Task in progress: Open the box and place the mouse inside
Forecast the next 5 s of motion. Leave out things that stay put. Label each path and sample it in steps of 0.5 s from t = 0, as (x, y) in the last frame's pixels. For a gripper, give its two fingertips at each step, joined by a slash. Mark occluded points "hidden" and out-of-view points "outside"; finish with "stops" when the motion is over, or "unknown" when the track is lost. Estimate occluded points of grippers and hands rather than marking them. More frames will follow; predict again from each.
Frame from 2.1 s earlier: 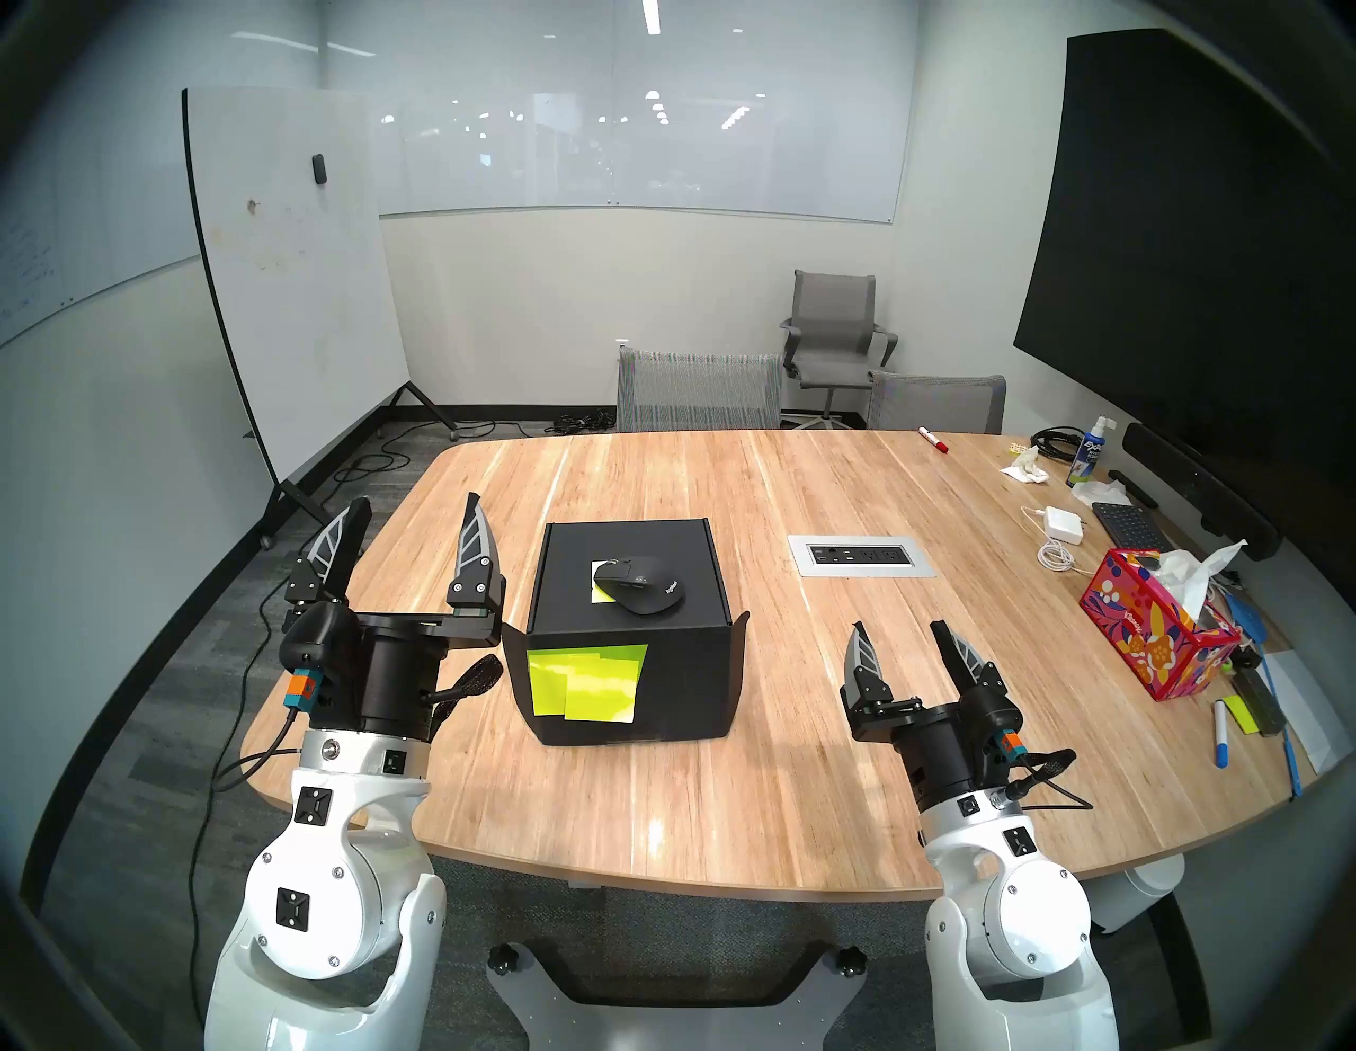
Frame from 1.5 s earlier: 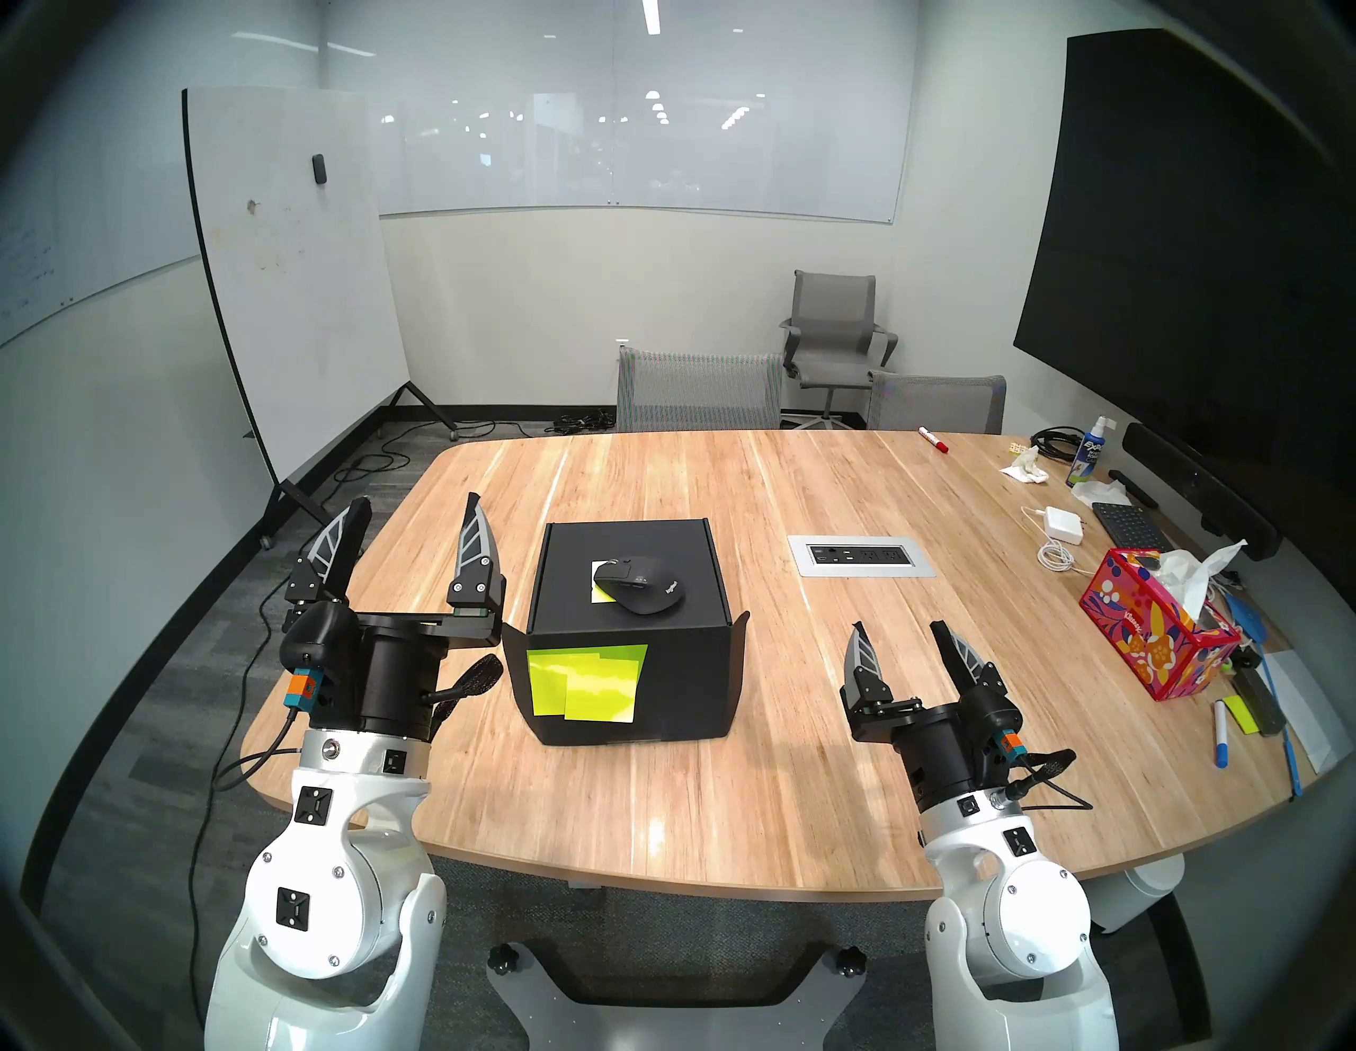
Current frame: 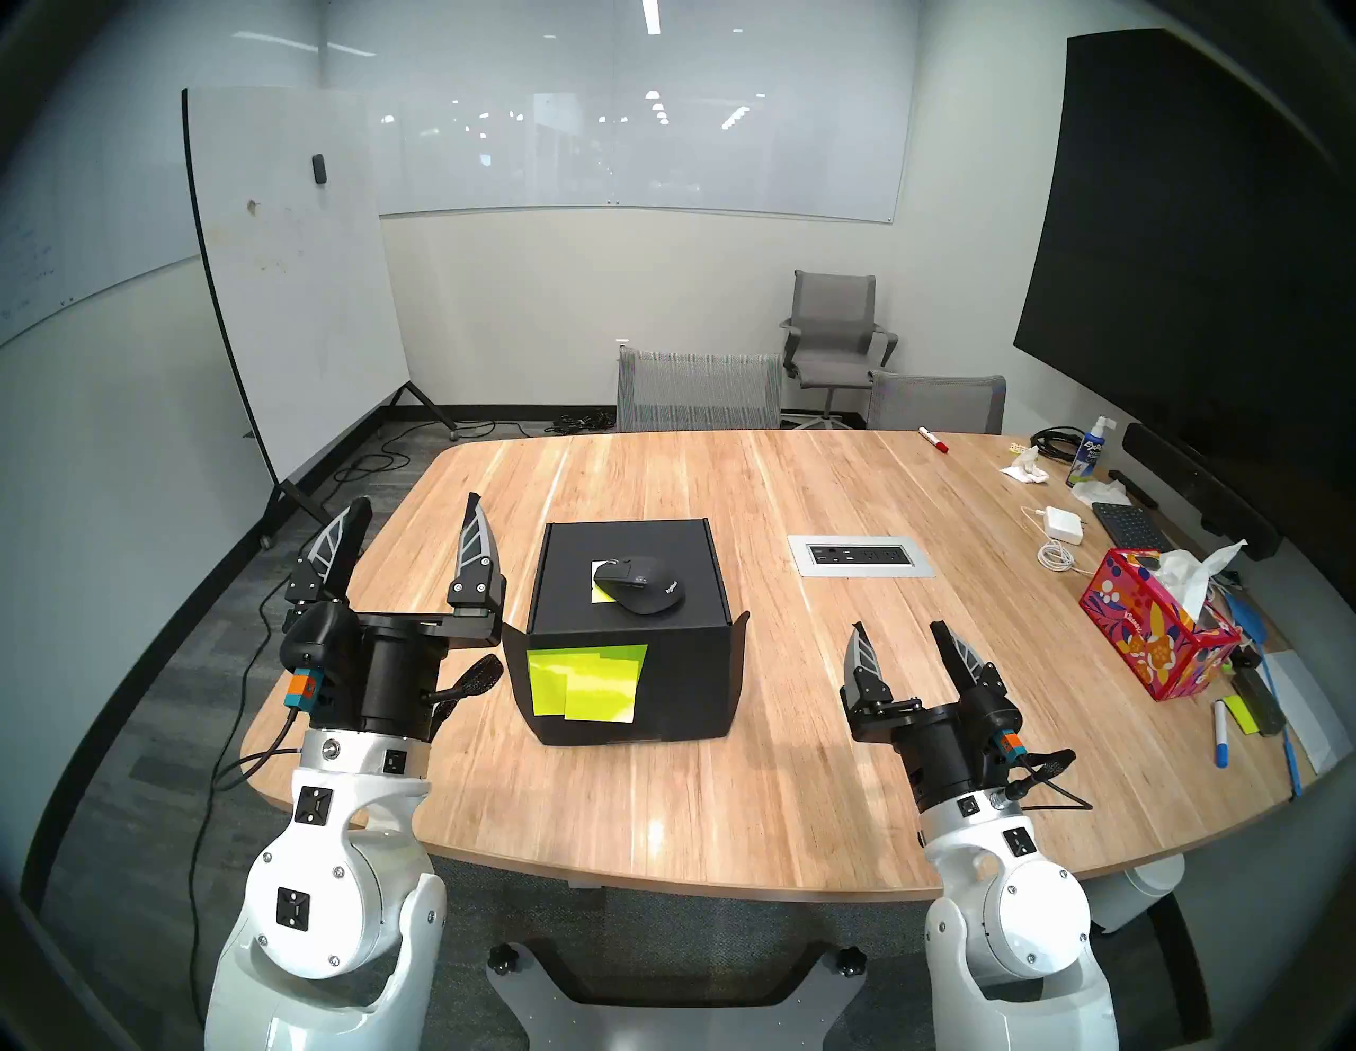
robot's left gripper: (370, 495)/(470, 493) (370, 495)/(470, 493) (370, 495)/(470, 493) (370, 495)/(470, 493) (375, 499)/(475, 498) (403, 500)/(497, 513) (423, 514)/(506, 545) (427, 548)/(500, 592) (435, 557)/(504, 613) (446, 579)/(508, 640) (447, 599)/(507, 652)

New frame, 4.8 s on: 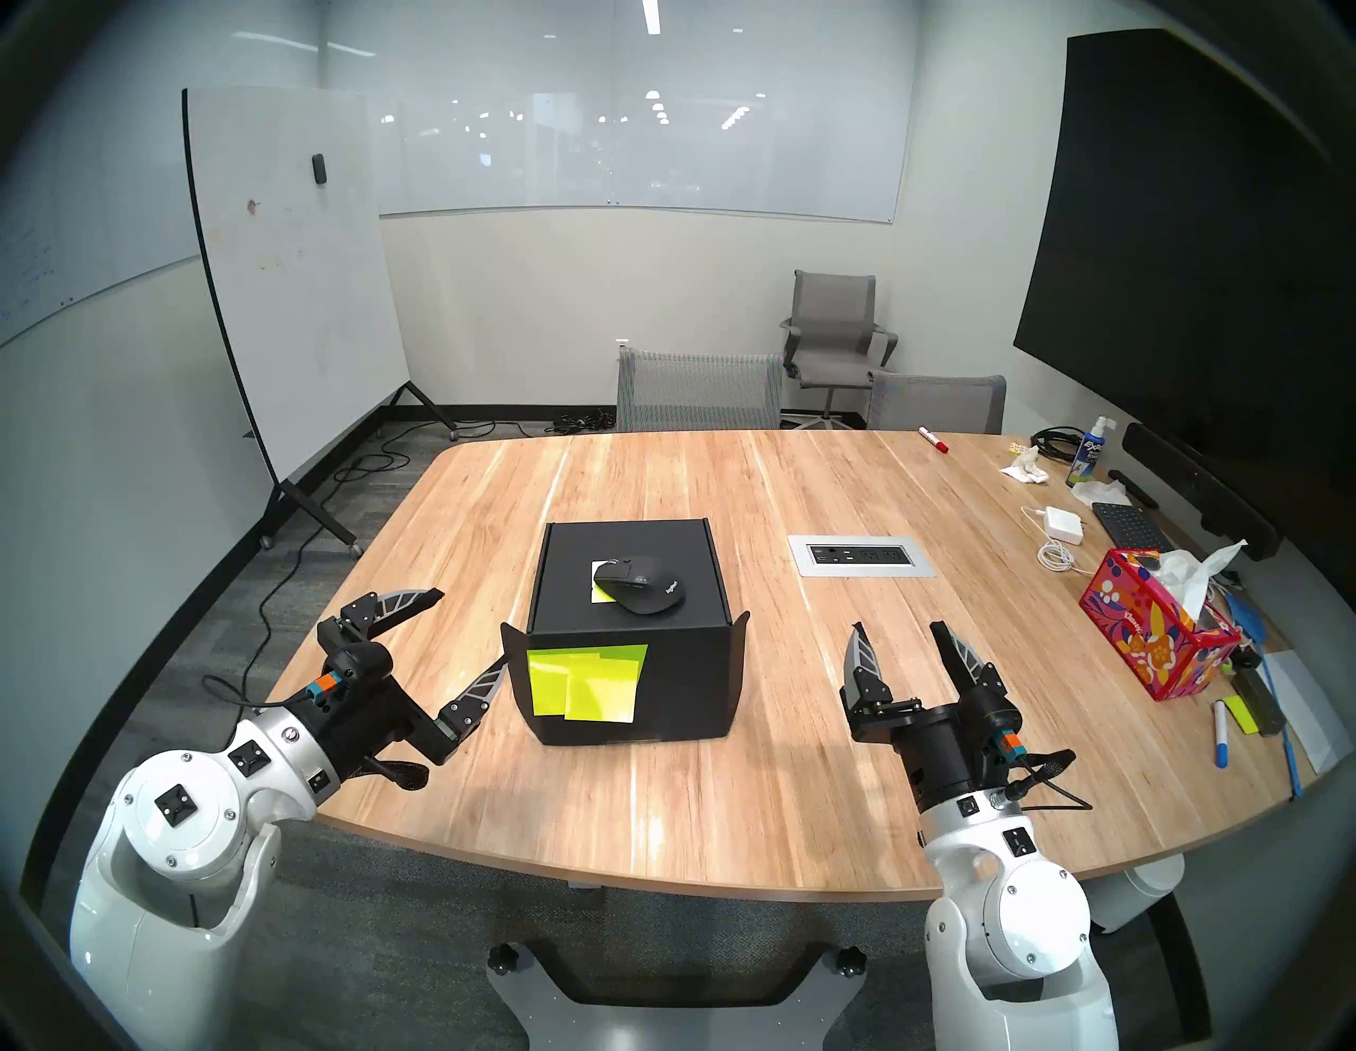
robot's right gripper: (928, 625)/(856, 625) (928, 625)/(856, 625) (928, 625)/(856, 625) (928, 625)/(856, 625) (928, 625)/(856, 625) (911, 625)/(842, 628) (888, 609)/(822, 620) (863, 603)/(804, 624) (849, 609)/(800, 636) (825, 600)/(784, 635) (804, 600)/(772, 637)

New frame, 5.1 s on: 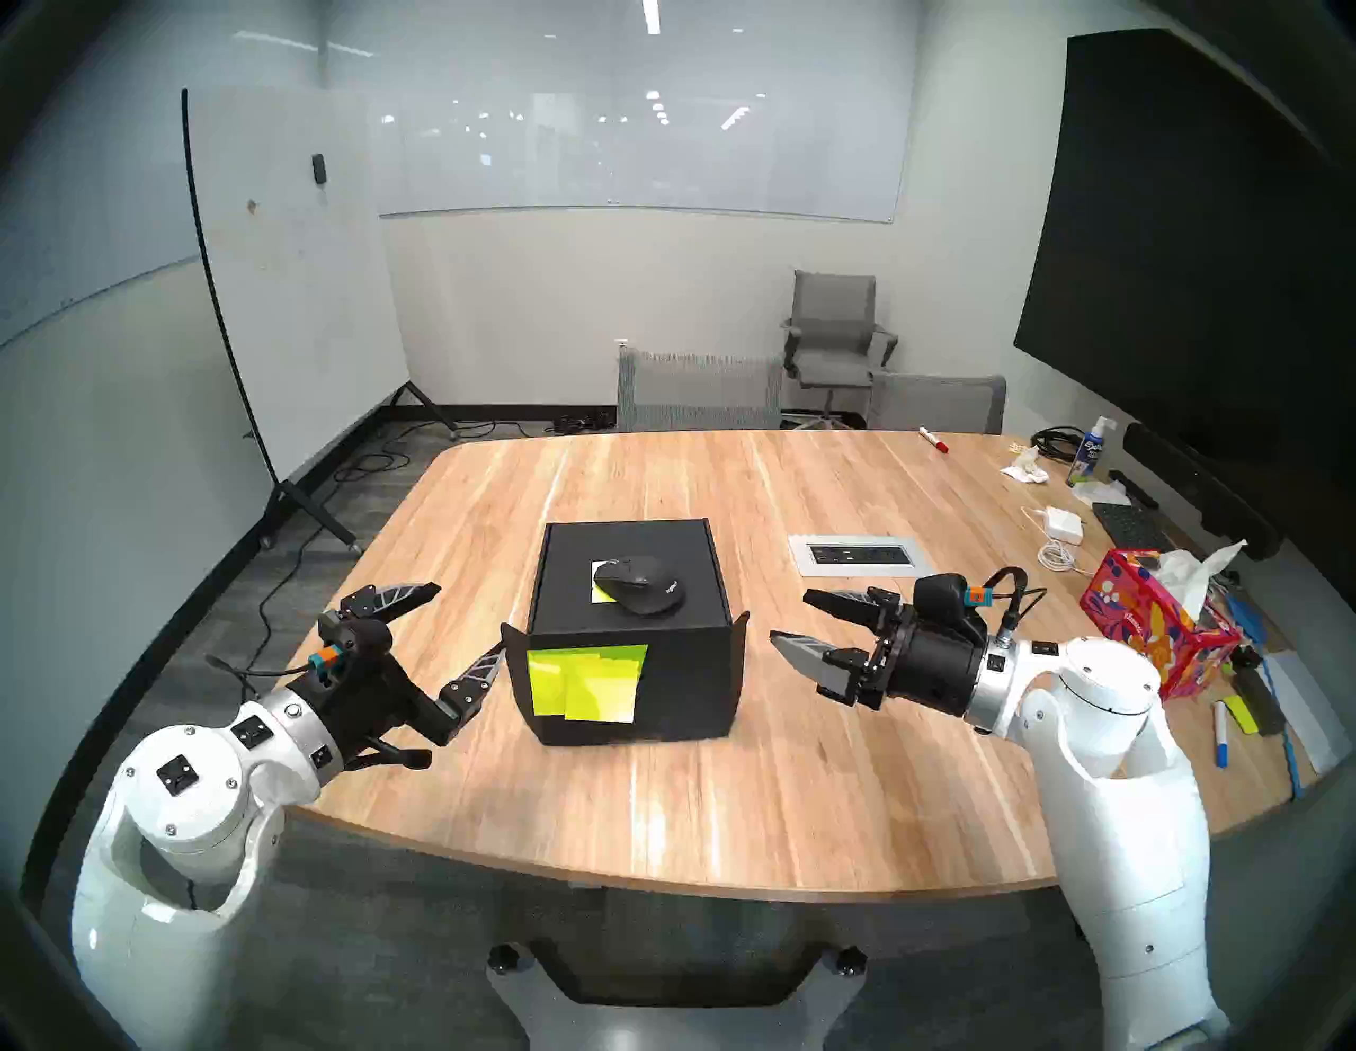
robot's right gripper: (803, 600)/(771, 636) (800, 588)/(770, 625) (802, 584)/(772, 621) (801, 582)/(771, 620) (801, 582)/(771, 619) (803, 586)/(775, 625) (799, 605)/(778, 648) (784, 598)/(770, 644) (761, 586)/(752, 632) (754, 570)/(747, 618) (754, 561)/(748, 610)

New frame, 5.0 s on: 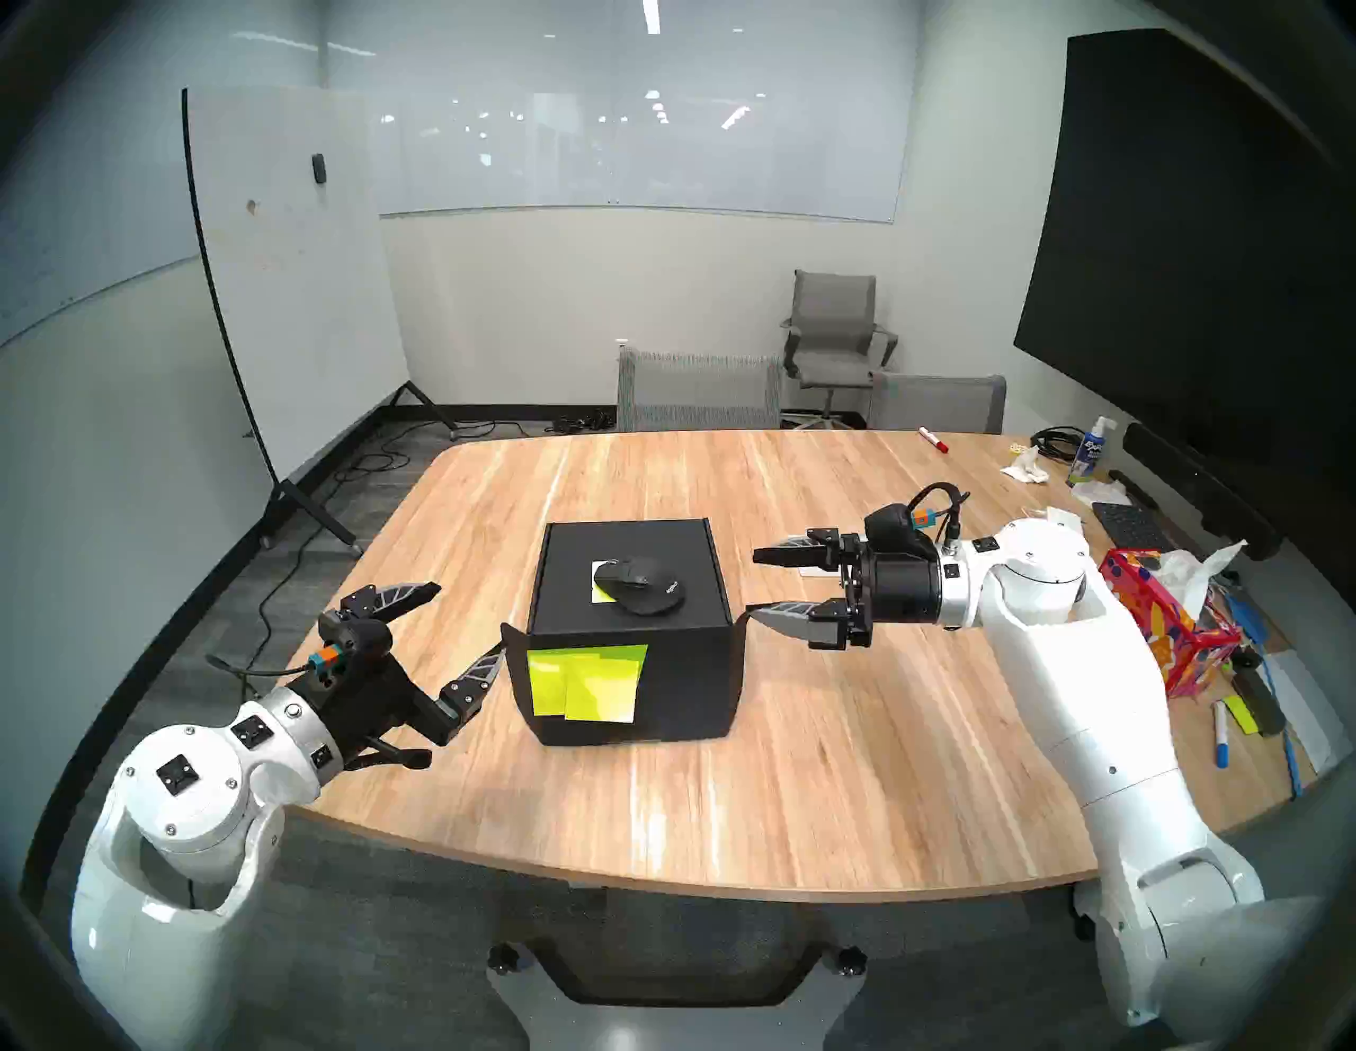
robot's right gripper: (754, 561)/(748, 610) (754, 560)/(749, 609) (755, 561)/(750, 609) (747, 561)/(745, 606) (735, 556)/(735, 596) (717, 547)/(717, 584) (702, 542)/(701, 578) (689, 544)/(689, 579) (675, 545)/(675, 580) (657, 546)/(659, 584) (658, 556)/(662, 593)

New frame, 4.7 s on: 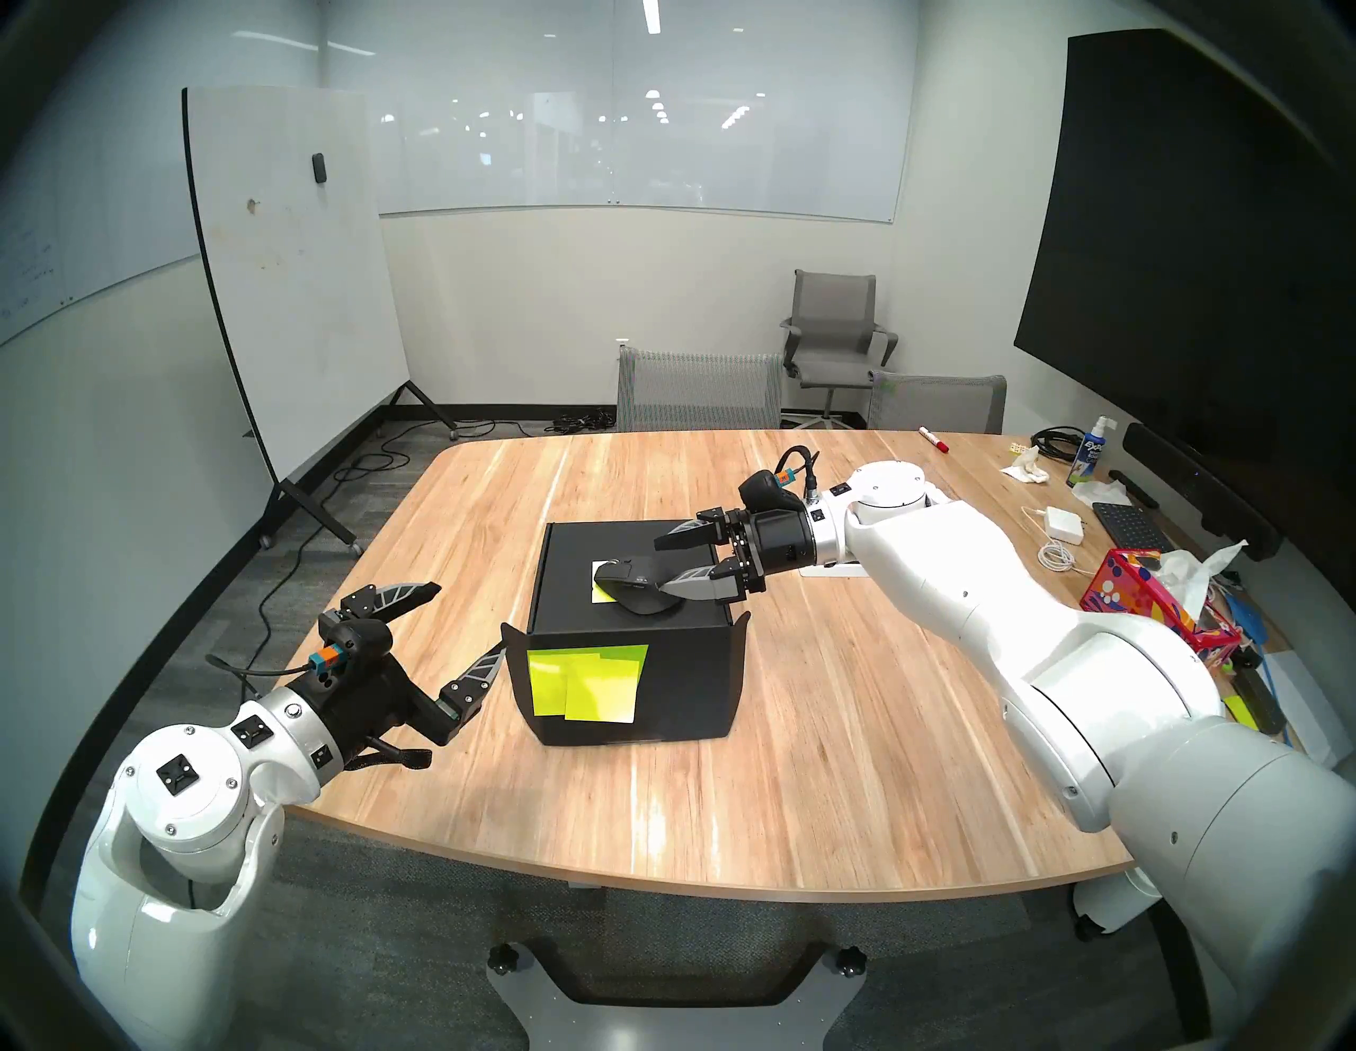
black computer mouse: (638, 585) (638, 585) (638, 585) (638, 585) (638, 585) (638, 585) (638, 584) (635, 580) (626, 571) (623, 568) (619, 554)
robot's right gripper: (655, 549)/(658, 587) (664, 557)/(667, 594) (665, 553)/(666, 585) (656, 547)/(658, 582) (644, 545)/(650, 586) (653, 557)/(658, 596) (646, 553)/(649, 592) (640, 553)/(641, 580) (635, 550)/(636, 567) (631, 555)/(631, 556) (632, 537)/(635, 575)

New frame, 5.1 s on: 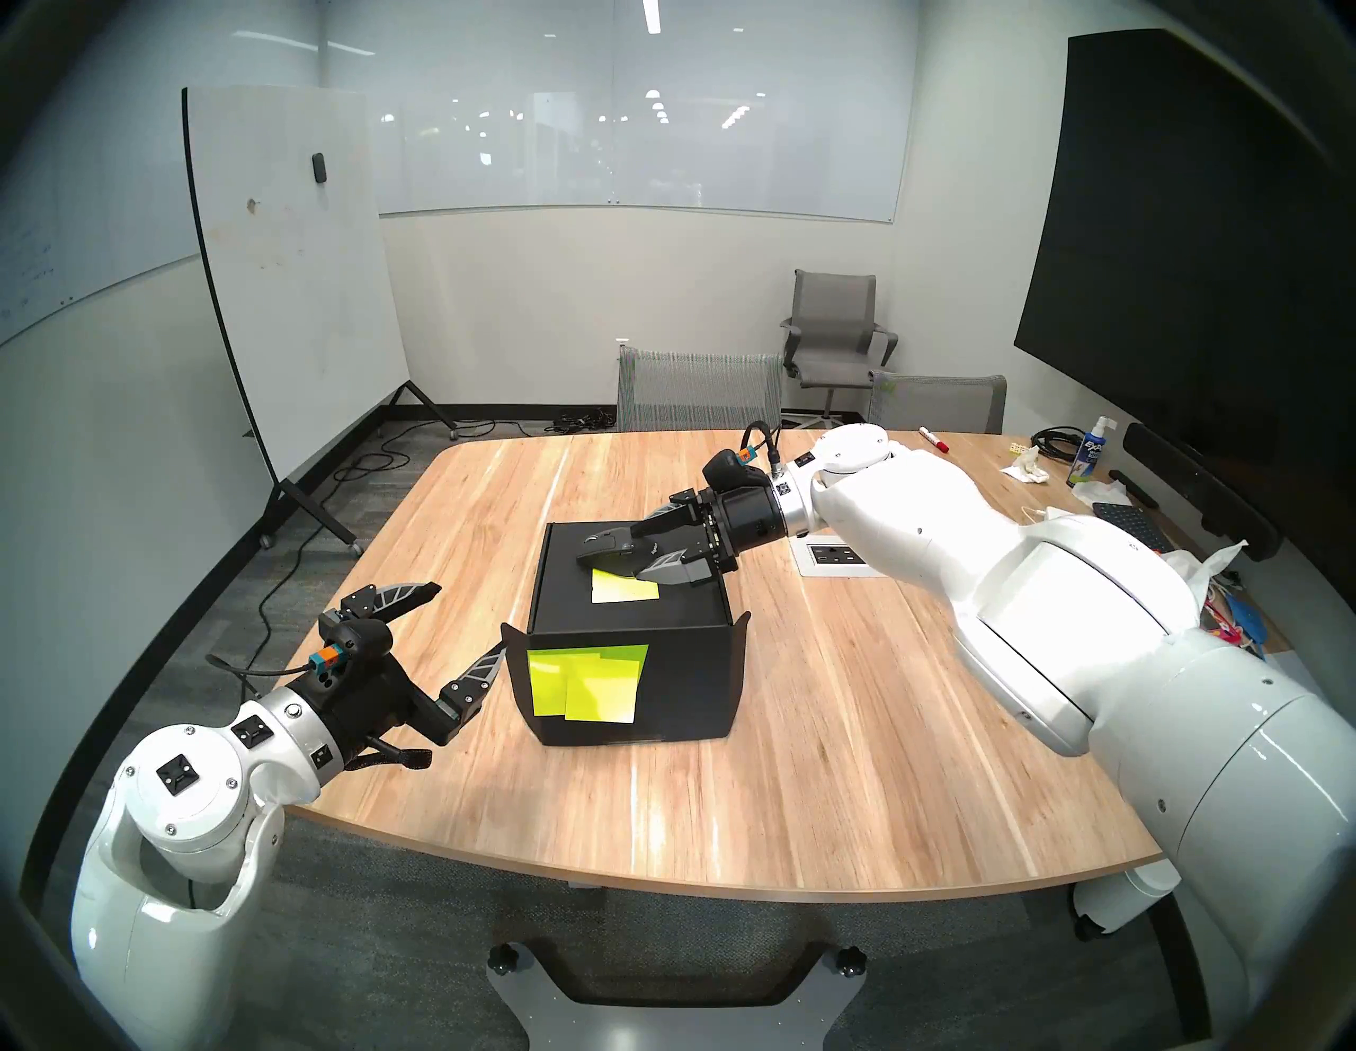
robot's right gripper: (632, 537)/(635, 575) (634, 536)/(638, 576) (635, 526)/(638, 565) (634, 524)/(637, 563) (633, 525)/(637, 564) (633, 525)/(637, 564) (633, 523)/(637, 563) (634, 514)/(636, 552) (622, 509)/(623, 547) (624, 513)/(624, 549) (628, 520)/(626, 553)

